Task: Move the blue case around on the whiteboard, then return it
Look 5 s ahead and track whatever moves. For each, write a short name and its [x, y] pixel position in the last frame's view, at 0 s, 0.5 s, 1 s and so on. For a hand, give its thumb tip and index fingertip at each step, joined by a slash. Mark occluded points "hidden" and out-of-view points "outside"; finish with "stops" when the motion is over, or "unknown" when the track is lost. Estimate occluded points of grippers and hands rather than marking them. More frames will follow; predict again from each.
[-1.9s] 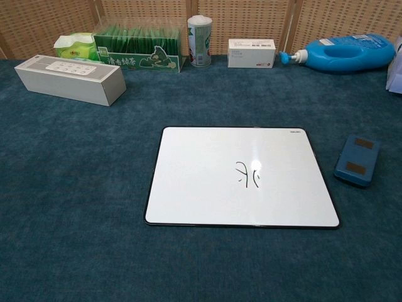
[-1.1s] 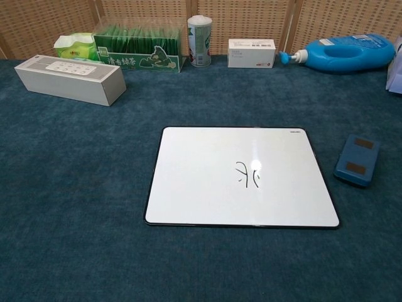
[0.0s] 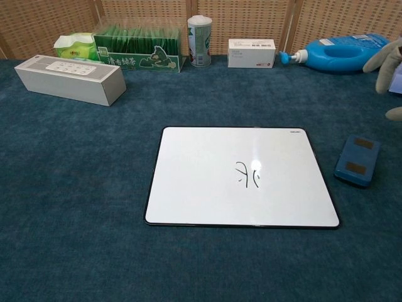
blue case (whiteboard eraser): [357, 160] [357, 160] [357, 160] [357, 160] [357, 160] [357, 160] [357, 160] [357, 160] [358, 160] [365, 164] [359, 154]
five-fingered robot hand: [387, 115]/[380, 92] [378, 140]/[344, 107] [358, 155]/[319, 120] [367, 161]/[326, 131] [374, 164]/[333, 138] [375, 167]/[334, 143] [378, 169]/[336, 146] [380, 170]/[338, 148] [383, 170]/[341, 148] [386, 171]/[350, 151] [378, 162]/[345, 139]

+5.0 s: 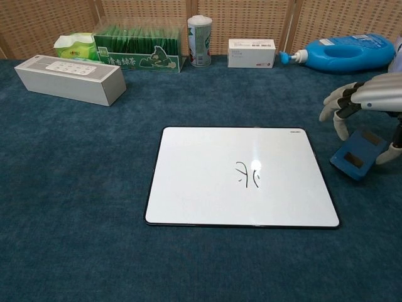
blue case (whiteboard eraser): [359, 154] [331, 133] [279, 147] [246, 159] [242, 172] [272, 167] [264, 154] [265, 159] [276, 152] [274, 151] [264, 160]
black-framed whiteboard: [239, 177] [239, 177] [239, 177] [239, 177] [239, 177] [257, 175] stops
five-fingered robot hand: [378, 162]/[345, 139] [348, 147]/[322, 115] [296, 160]/[273, 128] [261, 171]/[241, 142] [256, 185]/[236, 156] [286, 180]/[265, 151] [277, 167]/[258, 139] [278, 172]/[260, 144] [289, 165]/[272, 136] [286, 163]/[269, 135] [275, 173]/[259, 145]

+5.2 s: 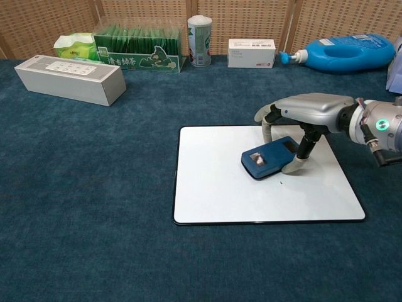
blue case (whiteboard eraser): [272, 158] [311, 140] [275, 162] [286, 163] [309, 157] [287, 165] [282, 175] [293, 163] [288, 153] [272, 154] [285, 151]
five-fingered robot hand: [283, 171]/[268, 143] [323, 153]/[307, 125] [287, 175]/[271, 146] [298, 176]/[282, 148] [320, 170]/[304, 142] [299, 178]/[282, 149] [295, 188]/[278, 159] [305, 176]/[289, 147] [299, 166]/[284, 137] [283, 167]/[269, 139] [296, 164]/[283, 137]

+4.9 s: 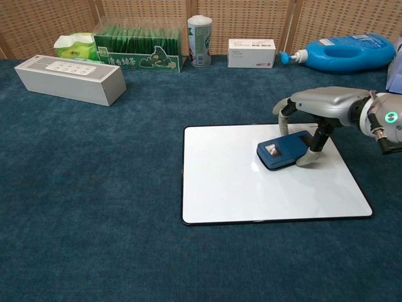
blue case (whiteboard eraser): [287, 150] [279, 154] [276, 160] [306, 146] [339, 127] [365, 129] [378, 136] [366, 146] [363, 148] stops
five-fingered robot hand: [298, 163]/[285, 136] [291, 167]/[277, 140] [287, 173]/[274, 145] [317, 160]/[303, 131] [350, 142]/[337, 112] [377, 145]/[363, 114] [396, 148]/[377, 116] [391, 142]/[363, 99] [393, 115]/[369, 62] outside outside

